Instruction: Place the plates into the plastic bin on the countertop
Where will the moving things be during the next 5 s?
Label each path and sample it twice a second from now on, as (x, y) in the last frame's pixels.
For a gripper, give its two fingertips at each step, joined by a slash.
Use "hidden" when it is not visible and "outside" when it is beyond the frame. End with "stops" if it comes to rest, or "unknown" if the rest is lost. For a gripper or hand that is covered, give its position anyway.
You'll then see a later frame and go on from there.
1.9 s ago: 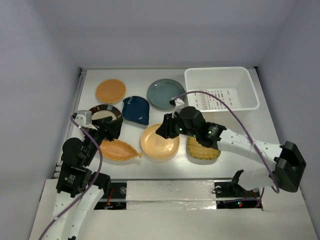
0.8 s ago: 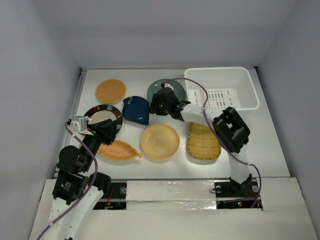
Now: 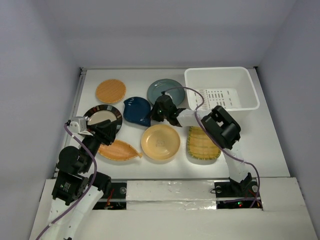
dark blue leaf-shaped dish: (138, 111) (155, 81) (197, 82) (214, 85) (219, 87) (220, 88) stops
round yellow plate: (161, 143) (161, 143) (162, 143) (162, 143) (162, 143) (162, 143) (162, 143) (162, 143) (160, 138) (195, 84) (206, 83)
white plastic bin: (222, 93) (222, 93) (222, 93) (219, 87) stops
robot's right gripper: (147, 116)/(147, 116) (156, 92)/(156, 92) (223, 83)/(223, 83) (222, 90)/(222, 90) (228, 92)/(231, 93) (230, 73)/(242, 78) (189, 113)/(189, 113) (177, 131)/(182, 131) (175, 131)/(175, 131) (210, 81)/(210, 81) (225, 85)/(227, 86)

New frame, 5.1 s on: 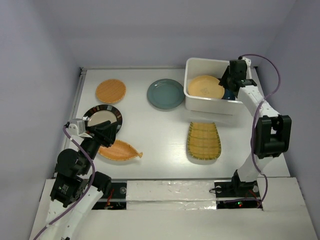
green-edged bamboo tray: (204, 141) (204, 141) (204, 141) (191, 135) (196, 100) (210, 77) (212, 86) (207, 88) stops
robot's left gripper: (110, 120)/(116, 121) (109, 121)/(116, 122) (105, 124)/(111, 125) (105, 124)/(111, 126) (105, 124)/(111, 125) (106, 124)/(112, 125) (106, 124)/(112, 125) (106, 124)/(112, 125) (106, 122)/(112, 123) stops
robot's right gripper: (224, 83)/(231, 86) (224, 107)/(225, 107) (209, 131)/(220, 138) (207, 136)/(207, 136) (212, 115)/(212, 115) (223, 79)/(223, 79) (224, 89)/(224, 89) (231, 74)/(237, 82) (155, 122)/(160, 121) (130, 148)/(137, 144) (128, 149)/(134, 146)

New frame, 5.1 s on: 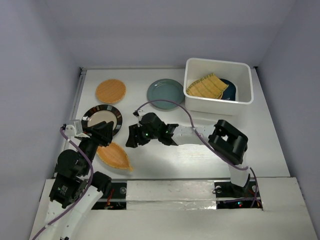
fish-shaped wicker dish: (113, 155) (118, 154) (149, 130) (211, 71) (211, 78) (203, 85) stops
dark-rimmed cream plate: (102, 121) (102, 121) (102, 121) (102, 121) (102, 121) (102, 121) (102, 121) (102, 121) (102, 121) (112, 114) (140, 95)
robot's left gripper: (105, 121)/(112, 121) (106, 121)/(112, 121) (106, 121)/(112, 121) (106, 121)/(113, 122) (106, 122)/(112, 122) (106, 122)/(112, 122) (109, 122)/(111, 122) (107, 121)/(111, 121) (106, 121)/(111, 121) (106, 121)/(111, 121) (100, 122)/(105, 121)
robot's right gripper: (126, 146)/(133, 143) (123, 159)/(123, 159) (149, 129)/(149, 129) (221, 75)/(222, 75) (218, 87)/(219, 87) (217, 80)/(228, 82) (164, 98)/(164, 98) (117, 130)/(125, 132) (114, 126)/(117, 128) (120, 130)/(120, 130) (154, 97)/(154, 97)

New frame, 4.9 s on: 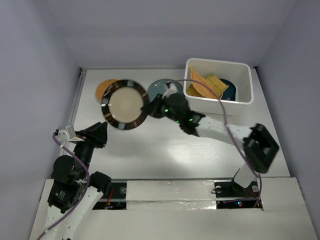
dark-rimmed cream plate: (125, 104) (200, 65) (211, 76) (217, 85) stops
round woven plate: (110, 91) (110, 91) (110, 91) (110, 91) (110, 91) (110, 91) (110, 91) (113, 87) (120, 91) (135, 98) (169, 86)
robot's left gripper: (100, 122)/(105, 121) (99, 122)/(104, 121) (101, 120)/(106, 118) (109, 116)/(113, 115) (114, 113)/(121, 109) (108, 111)/(112, 105) (108, 110)/(111, 102) (110, 98)/(111, 97) (107, 103)/(108, 102) (121, 115)/(122, 115) (135, 126)/(135, 126)
robot's right gripper: (143, 107)/(143, 107) (217, 77)/(217, 77) (222, 85)/(222, 85) (226, 87)/(229, 92) (237, 78)/(246, 89) (236, 97)/(236, 97) (211, 106)/(212, 106) (207, 107)/(207, 107) (181, 115)/(187, 111) (164, 115)/(172, 113) (162, 113)/(164, 113)

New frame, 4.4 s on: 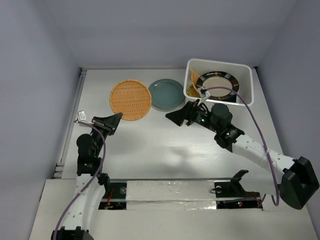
round woven plate: (130, 100) (164, 87) (198, 75) (221, 72) (216, 85) stops
round teal plate: (166, 94) (166, 94) (166, 94) (166, 94) (166, 94) (166, 94) (166, 94) (158, 101) (153, 116) (153, 123) (151, 114)
robot's left gripper: (120, 113)/(120, 113) (134, 125)/(134, 125) (131, 122)/(134, 120) (137, 115)/(144, 111) (142, 106)/(149, 101) (150, 103)/(155, 98) (152, 101)/(153, 99) (145, 108)/(145, 107) (139, 123)/(139, 122) (139, 128)/(139, 127) (131, 130)/(134, 126)
robot's right gripper: (165, 115)/(173, 112) (160, 114)/(165, 113) (199, 84)/(199, 84) (232, 77)/(232, 77) (231, 81)/(239, 90) (230, 91)/(236, 98) (226, 93)/(232, 98) (200, 105)/(200, 105) (168, 127)/(176, 132) (166, 129)/(167, 131) (165, 120)/(165, 120)

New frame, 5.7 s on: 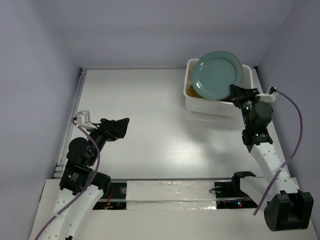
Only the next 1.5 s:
round teal plate: (217, 76) (223, 82) (218, 84) (216, 83)
robot's left gripper: (114, 120)/(128, 118) (110, 118)/(127, 119) (110, 119)/(128, 120) (103, 111)/(122, 114)
robot's right gripper: (231, 85)/(231, 85) (235, 88)/(235, 88) (237, 78)/(243, 88) (241, 91)/(241, 92)

